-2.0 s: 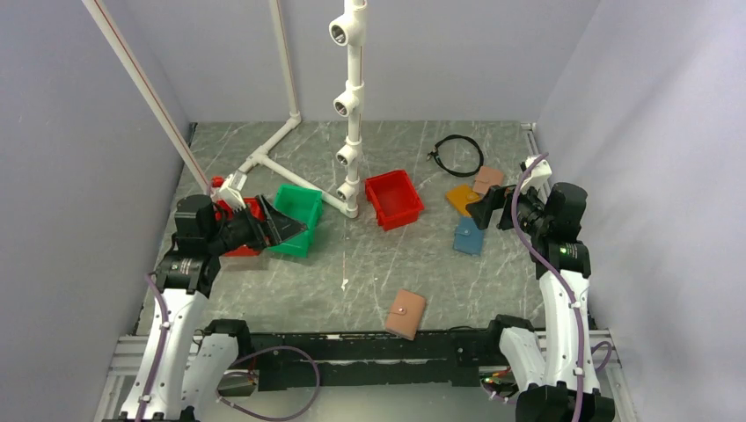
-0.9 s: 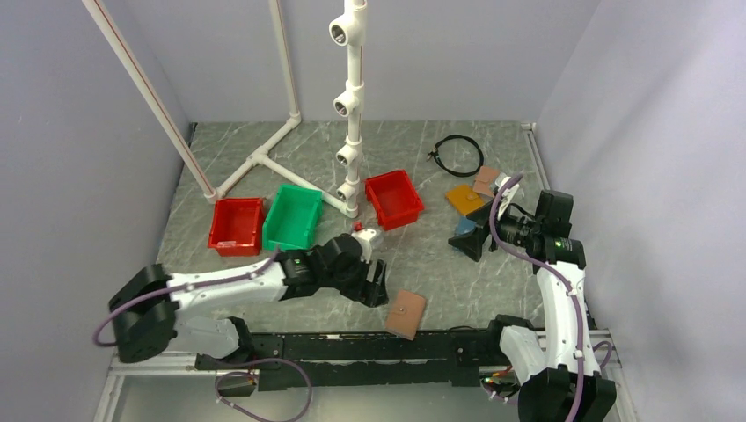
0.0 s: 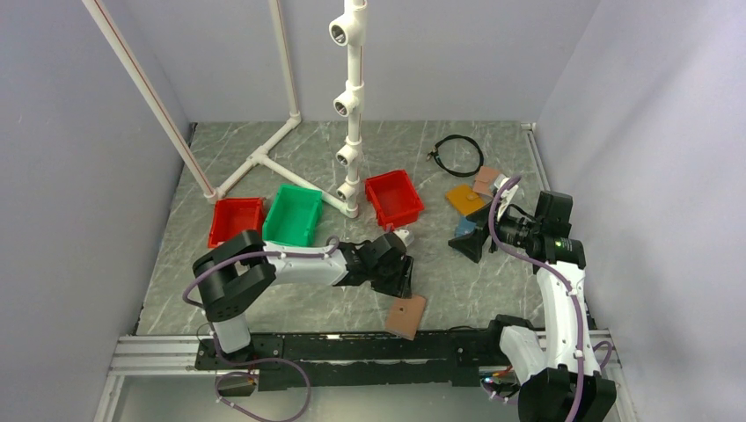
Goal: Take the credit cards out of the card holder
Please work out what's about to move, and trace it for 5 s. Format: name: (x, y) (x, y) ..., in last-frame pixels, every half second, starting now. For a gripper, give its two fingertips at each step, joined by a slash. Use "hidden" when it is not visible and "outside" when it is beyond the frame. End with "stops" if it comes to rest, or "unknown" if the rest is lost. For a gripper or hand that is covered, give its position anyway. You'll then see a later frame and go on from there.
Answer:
brown leather card holder: (406, 316) (408, 317) (396, 294) (401, 278) (401, 278) (405, 278) (407, 275) (409, 268) (416, 257) stops
robot's left gripper: (396, 292)/(410, 296) (406, 294)/(406, 294) (393, 271)/(393, 271) (406, 260)/(406, 260) (409, 266)/(409, 266) (415, 268)/(415, 268) (409, 254)/(415, 264) (374, 248)/(393, 261) (389, 260)/(407, 267) (396, 254)/(412, 259) (397, 252)/(412, 257)
robot's right gripper: (450, 241)/(466, 217) (449, 243)/(465, 220) (437, 254)/(447, 228) (421, 267)/(429, 245) (417, 277)/(421, 251) (415, 285)/(413, 261) (413, 273)/(413, 269) (411, 265)/(412, 262) (414, 254)/(416, 252) stops

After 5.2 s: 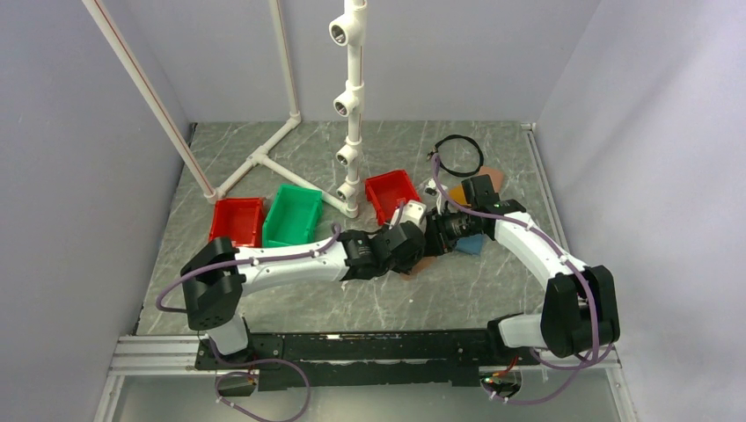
brown leather card holder: (416, 258) (416, 257) (415, 257) (413, 262) (410, 276) (397, 285) (389, 283) (390, 281) (395, 284) stops
robot's left gripper: (397, 253)/(410, 258) (396, 251)/(408, 258) (398, 252)/(398, 252) (384, 252)/(384, 252) (389, 273)/(389, 273) (388, 280)/(388, 280) (385, 276)/(385, 276) (344, 282)/(344, 282) (326, 268)/(347, 270) (352, 267)/(366, 274) (395, 300)/(404, 308)
robot's right gripper: (415, 254)/(417, 252) (414, 254)/(416, 252) (414, 251)/(416, 249) (415, 258)/(416, 255) (411, 276)/(411, 272) (417, 278)/(420, 260) (417, 283)/(417, 261) (417, 283)/(417, 262) (417, 283)/(417, 262) (419, 284)/(419, 264) (416, 271)/(416, 269)

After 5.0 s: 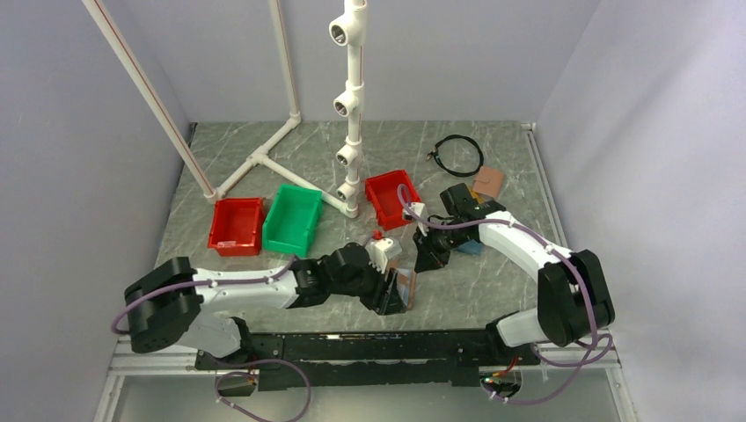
robot's left gripper: (396, 301)/(405, 308) (380, 285)/(395, 291) (375, 282)/(396, 291) (377, 282)/(399, 292) (380, 282)/(384, 283) (378, 288)/(378, 288) (381, 290)/(381, 290) (380, 290)/(380, 290) (380, 291)/(388, 288) (381, 289)/(399, 285) (382, 288)/(395, 285)
robot's right gripper: (415, 270)/(416, 269) (415, 267)/(416, 266) (415, 267)/(416, 266) (415, 267)/(416, 266) (415, 267)/(416, 266) (408, 275)/(408, 266) (421, 300)/(417, 293) (415, 295)/(412, 289) (412, 298)/(405, 284) (408, 301)/(400, 285) (405, 301)/(398, 286)

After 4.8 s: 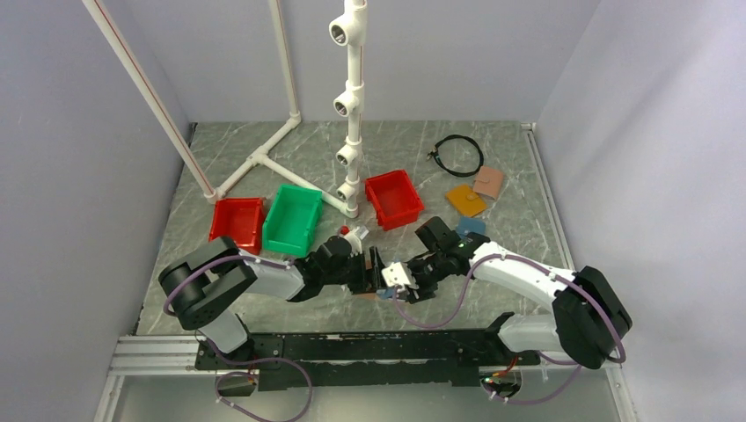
robot's left gripper: (381, 289)/(398, 285) (389, 282)/(393, 281) (389, 283)/(395, 280) (387, 284)/(396, 281) (384, 285)/(394, 281) (377, 284)/(389, 280) (380, 283)/(391, 280) (381, 283)/(392, 280) (381, 283)/(394, 280) (377, 286)/(390, 282) (374, 284)/(383, 279)
robot's right gripper: (405, 301)/(398, 285) (407, 302)/(399, 286) (409, 301)/(402, 284) (410, 301)/(402, 283) (410, 301)/(403, 283) (408, 299)/(401, 281) (401, 281)/(399, 266) (393, 262)/(394, 257) (395, 262)/(396, 261) (403, 273)/(403, 272) (396, 275)/(396, 274)

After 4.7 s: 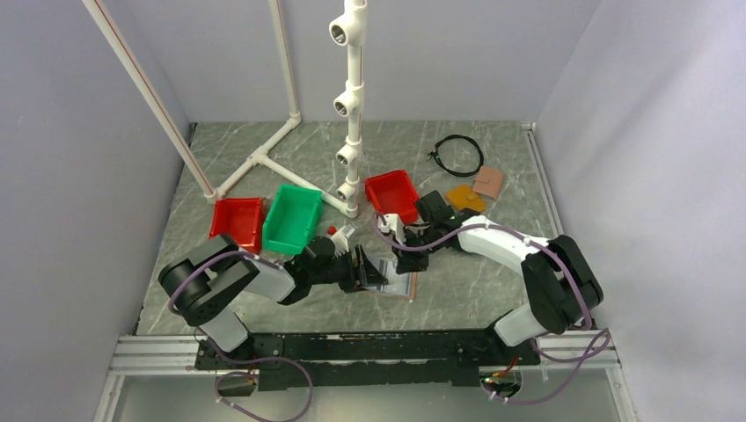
robot's right gripper: (397, 272)/(397, 271) (397, 275)/(397, 274) (397, 275)/(398, 273) (397, 275)/(397, 273) (395, 275)/(396, 270) (395, 259)/(399, 255) (388, 264)/(394, 262) (390, 263)/(394, 262) (392, 263)/(397, 261) (389, 266)/(392, 265) (384, 272)/(388, 269)

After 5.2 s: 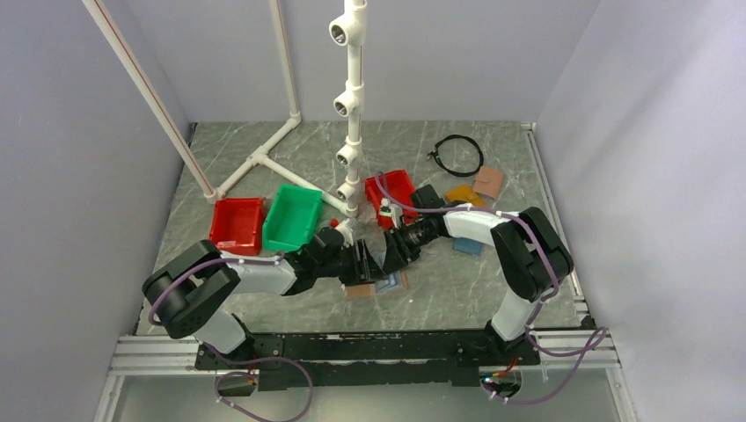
robot's left gripper: (374, 280)/(386, 277) (372, 281)/(377, 280) (363, 283)/(371, 280) (341, 266)/(360, 260) (368, 262)/(379, 258) (374, 274)/(383, 269) (372, 276)/(385, 268) (371, 275)/(384, 267) (369, 274)/(381, 264) stops

